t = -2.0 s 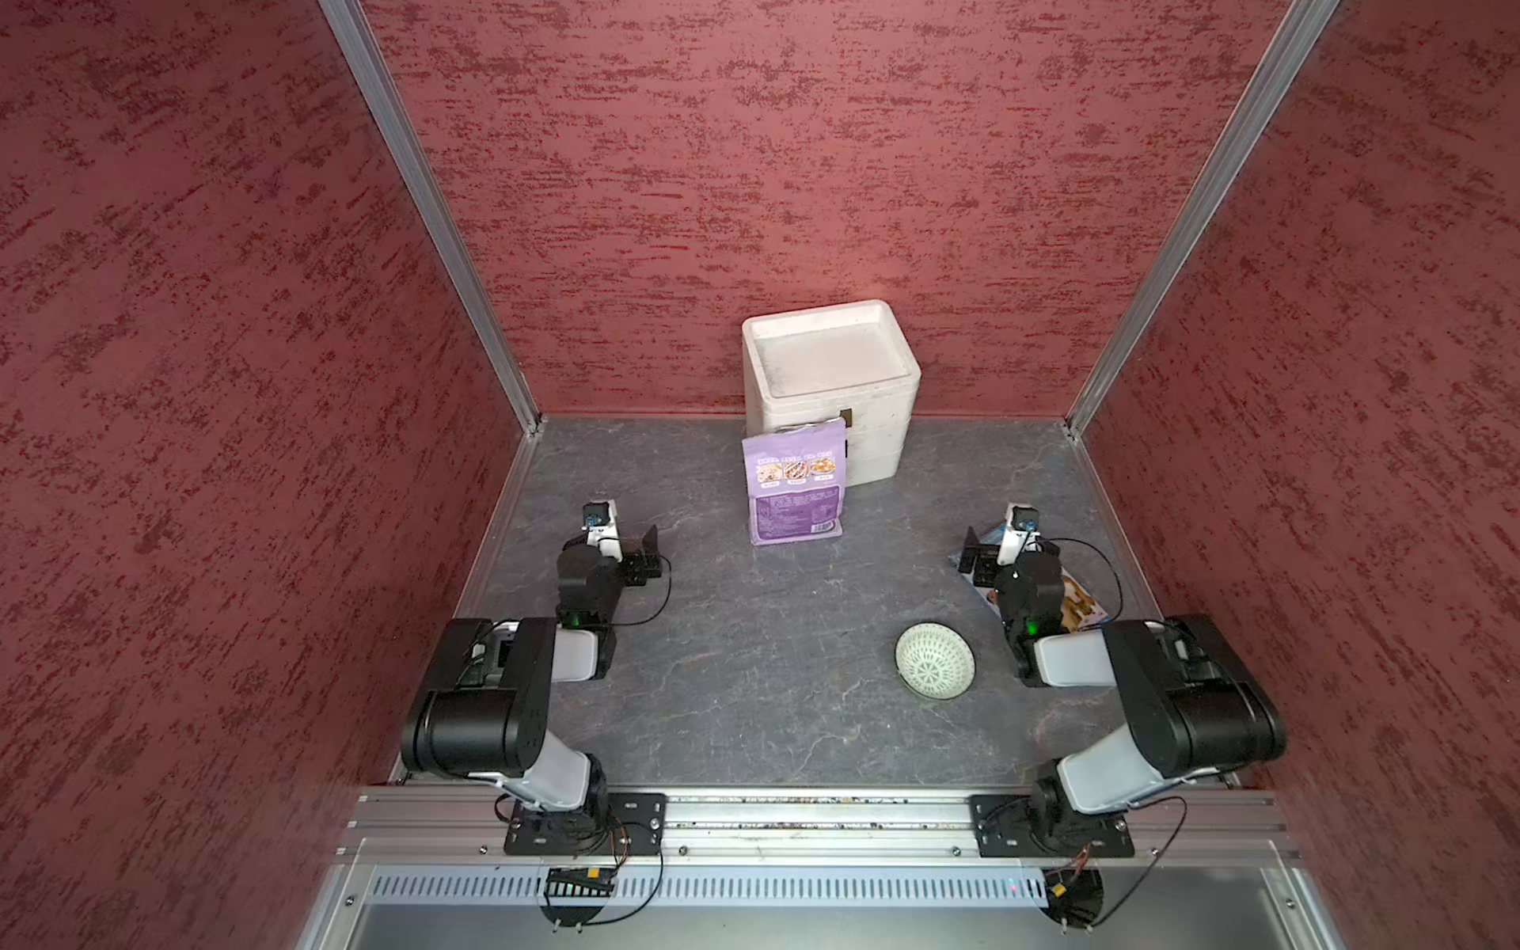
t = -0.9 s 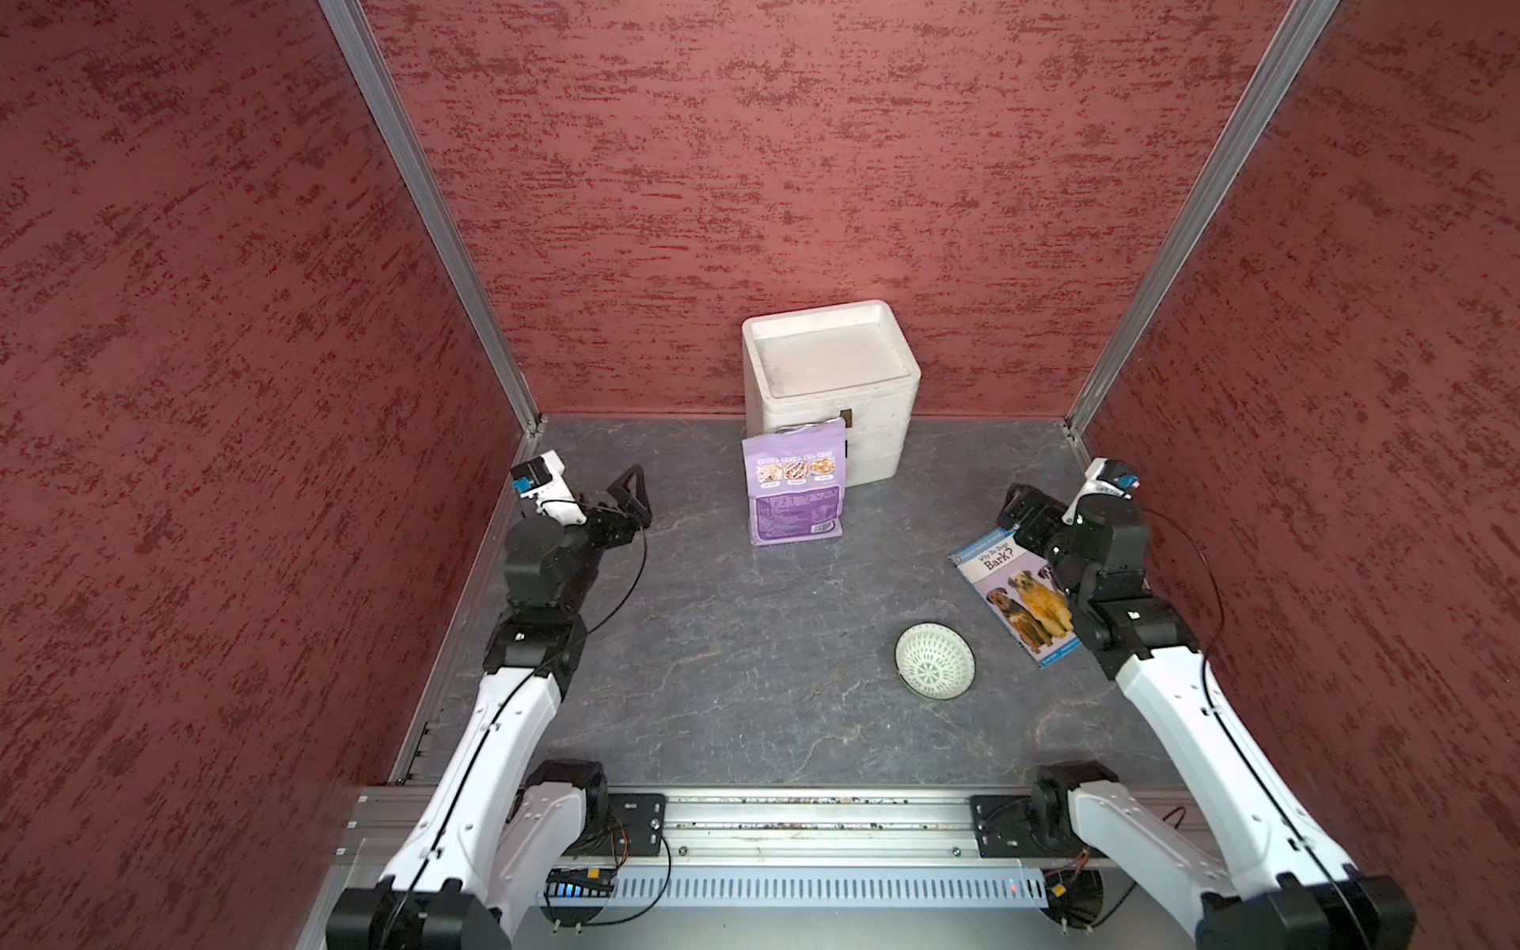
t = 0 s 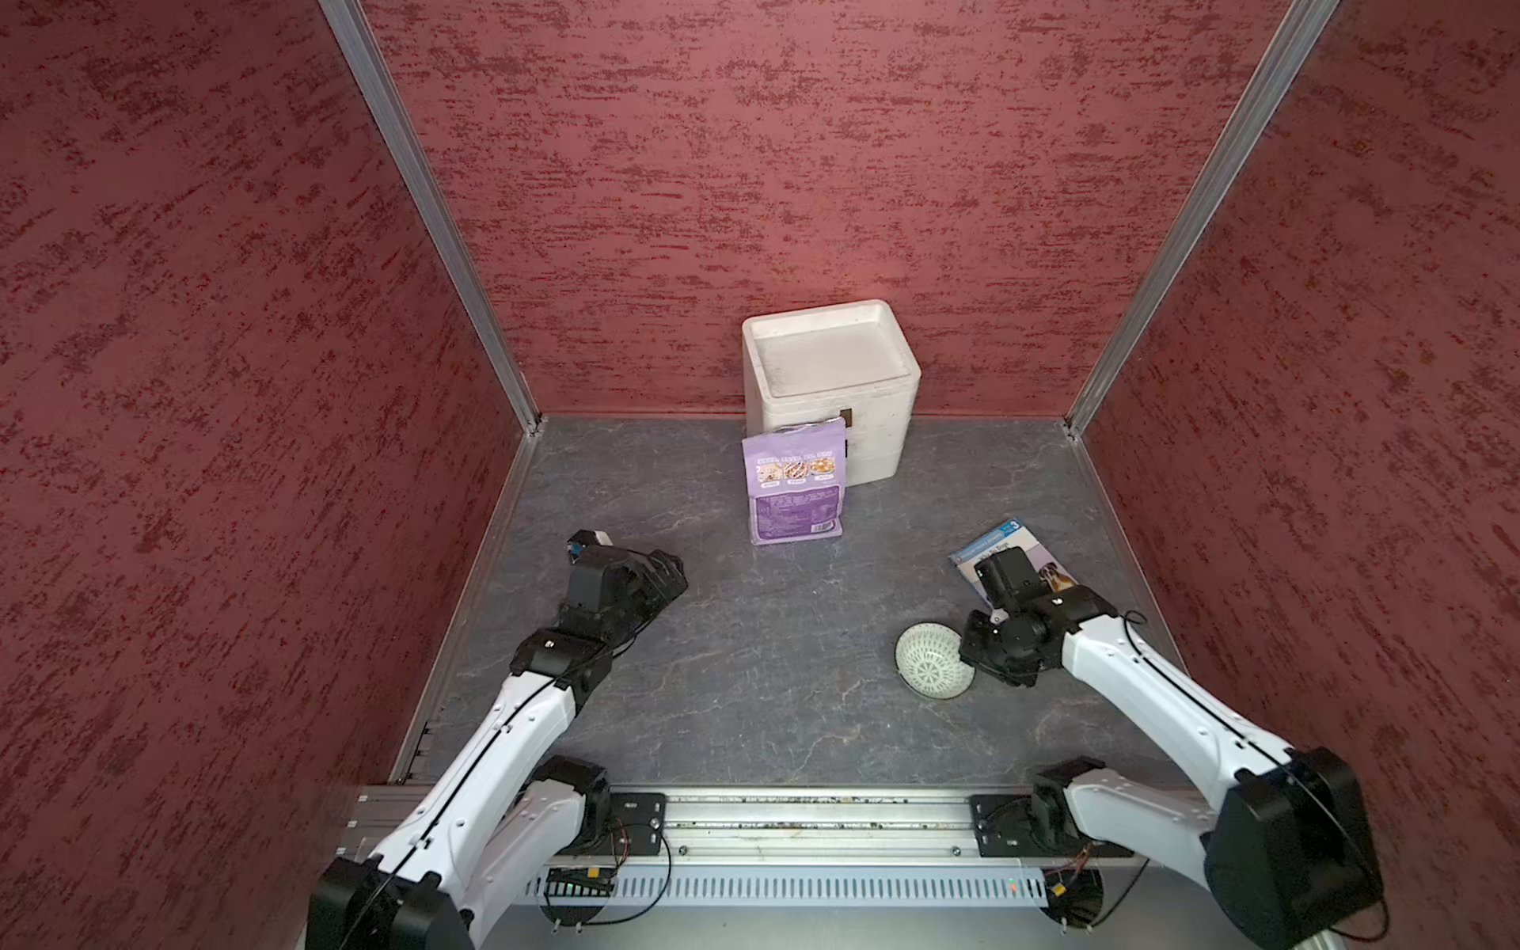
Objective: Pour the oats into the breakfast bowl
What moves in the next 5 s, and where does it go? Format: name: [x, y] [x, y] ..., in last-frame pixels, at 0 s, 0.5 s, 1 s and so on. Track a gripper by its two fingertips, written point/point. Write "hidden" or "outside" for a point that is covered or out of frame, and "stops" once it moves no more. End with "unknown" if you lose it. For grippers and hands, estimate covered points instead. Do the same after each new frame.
patterned pale green bowl: [933, 660] [921, 648] [823, 636] [754, 638] stops
purple oats bag: [796, 482] [796, 482] [796, 482] [796, 482] [796, 482] [796, 482] [796, 482] [796, 482] [800, 483] [817, 503] [846, 550]
robot's left gripper: [636, 597]/[680, 562] [630, 595]/[674, 558] [626, 590]/[671, 553] [622, 588]/[669, 552] [644, 579]/[687, 551] [696, 469]/[745, 476] [724, 444]/[756, 460] [742, 443]/[761, 454] [758, 445]/[758, 445] [800, 476]/[801, 477] [852, 524]/[853, 524]
robot's right gripper: [960, 656]/[982, 667] [951, 664]/[955, 666] [844, 638]/[848, 638] [787, 638]/[791, 637] [758, 647]/[799, 643] [817, 592]/[873, 584] [882, 589]/[941, 578] [876, 592]/[935, 579] [869, 597]/[925, 584] [891, 579]/[951, 578] [906, 572]/[959, 594]

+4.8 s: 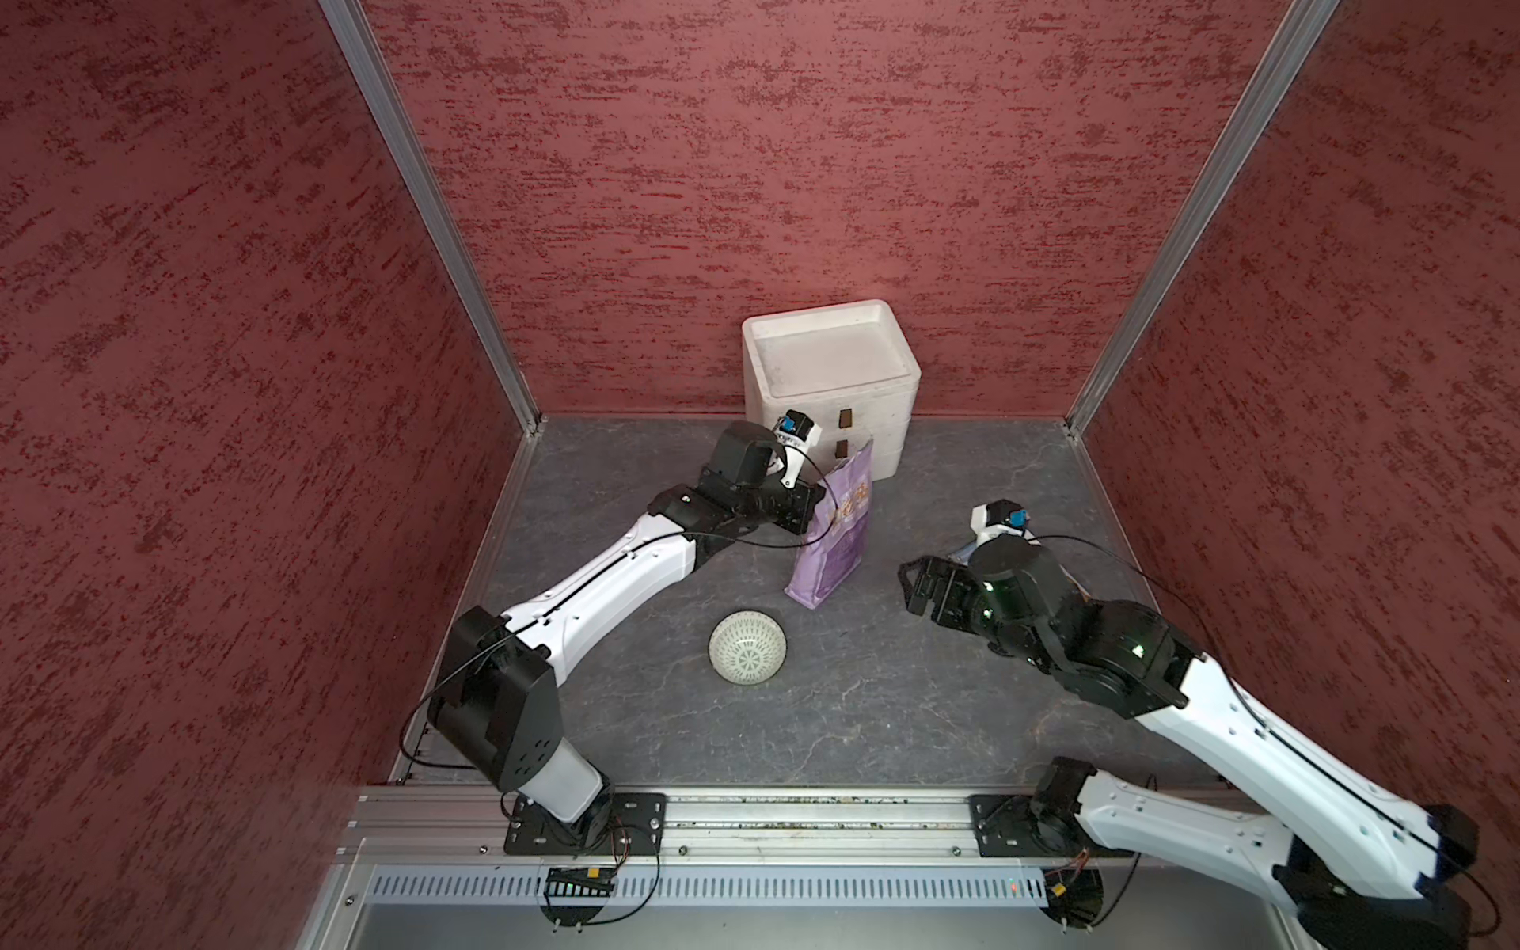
purple oats bag: [834, 527] [864, 585] [877, 613] stops
robot's left gripper: [824, 491]/[825, 491] [859, 562]/[860, 563] [880, 598]/[881, 598] [881, 605]/[882, 605] [884, 606]/[885, 606] [885, 607]/[886, 607] [885, 607]/[886, 608] [885, 608]/[886, 608] [886, 609]/[888, 610] [847, 580]/[900, 594] [847, 552]/[889, 560]
robot's right gripper: [901, 570]/[959, 585] [918, 565]/[964, 597] [900, 551]/[938, 583] [902, 566]/[930, 592] [902, 568]/[928, 591] [901, 560]/[925, 581] [905, 563]/[928, 584] [898, 564]/[919, 583] stops

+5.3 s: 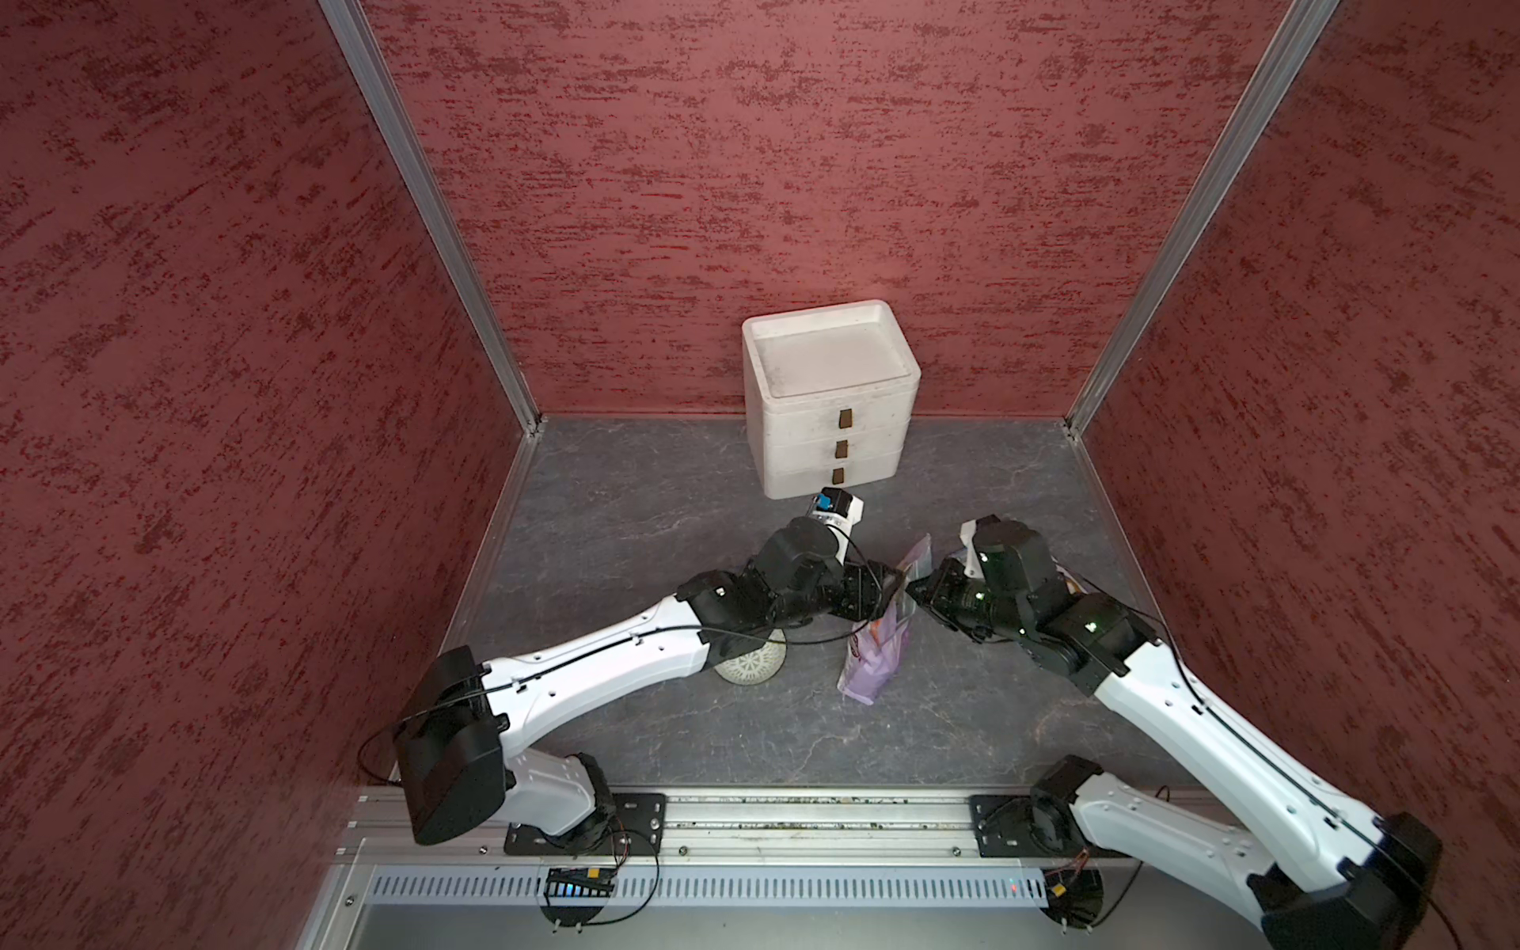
purple oats bag: [884, 622] [884, 622] [889, 608] [894, 594] [872, 594] [867, 594] [860, 594] [853, 594] [849, 593] [842, 589] [831, 575]
robot's left gripper: [861, 568]/[902, 577] [875, 569]/[913, 578] [903, 561]/[903, 561] [870, 534]/[871, 534] [865, 538]/[865, 538] [859, 534]/[859, 534] [843, 539]/[843, 539] [830, 543]/[830, 543] [828, 544]/[828, 543] [822, 548]/[822, 548] [788, 511]/[805, 497]
robot's right gripper: [910, 587]/[911, 588] [910, 587]/[911, 588] [920, 581]/[921, 582] [946, 546]/[948, 546] [913, 552]/[915, 552] [897, 542]/[949, 545] [870, 615]/[915, 609] [849, 648]/[899, 629] [821, 633]/[868, 615] [837, 613]/[848, 610] [834, 594]/[851, 587]

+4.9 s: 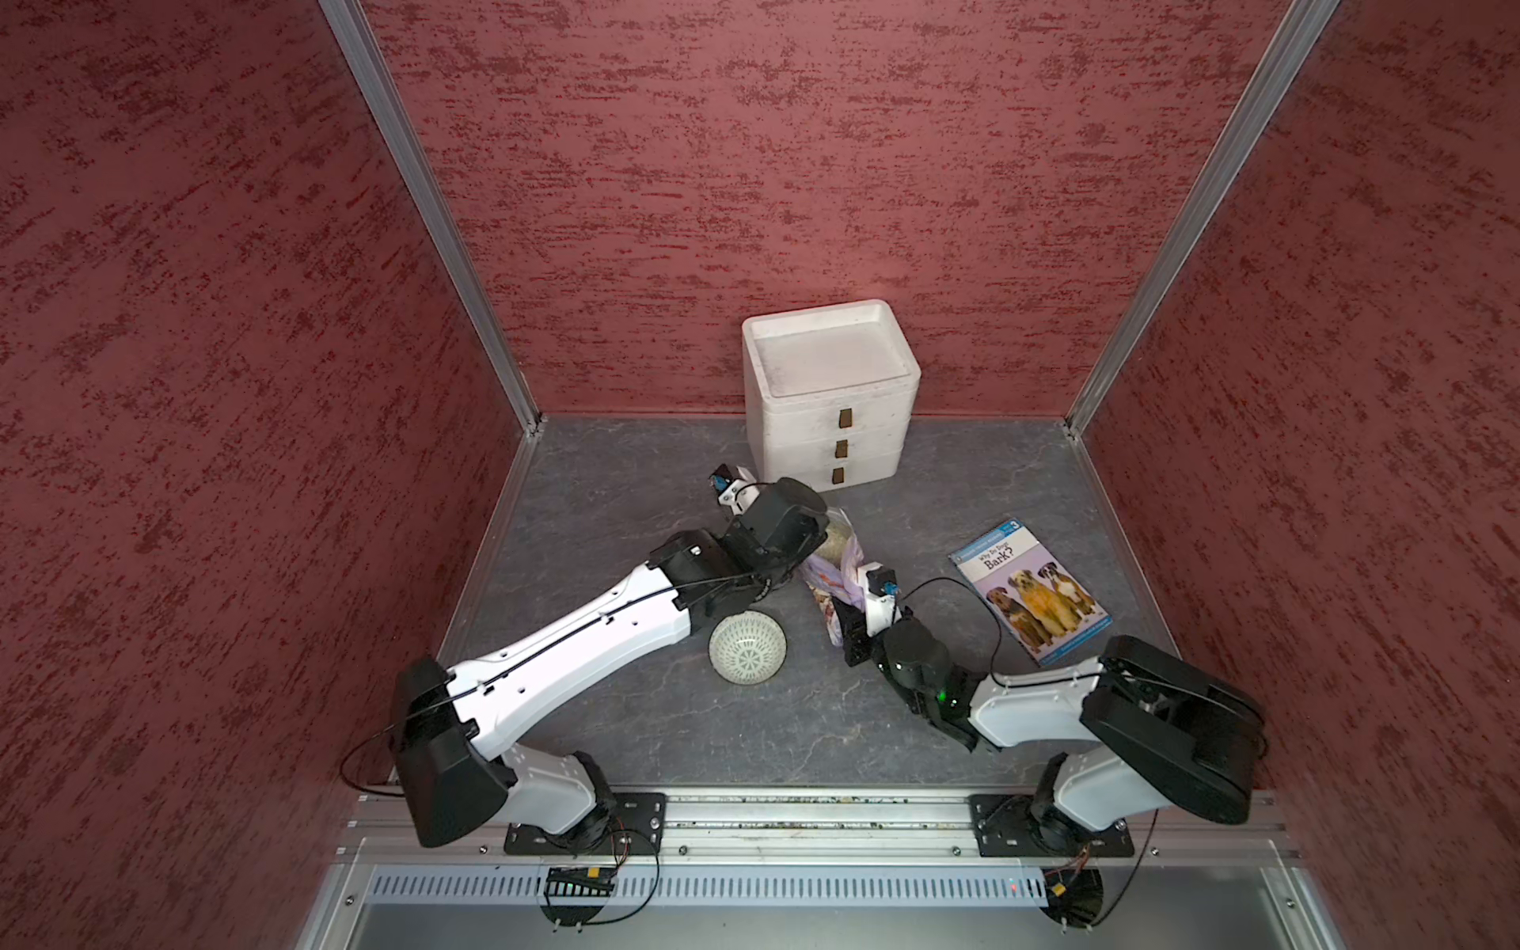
purple oats bag: [836, 577] [812, 565] [819, 579] [813, 584] stops
robot's left gripper: [798, 526]/[807, 519] [735, 497]/[780, 468] [701, 564]/[746, 532] [684, 596]/[730, 566] [702, 611]/[741, 580] [720, 617]/[750, 590] stops

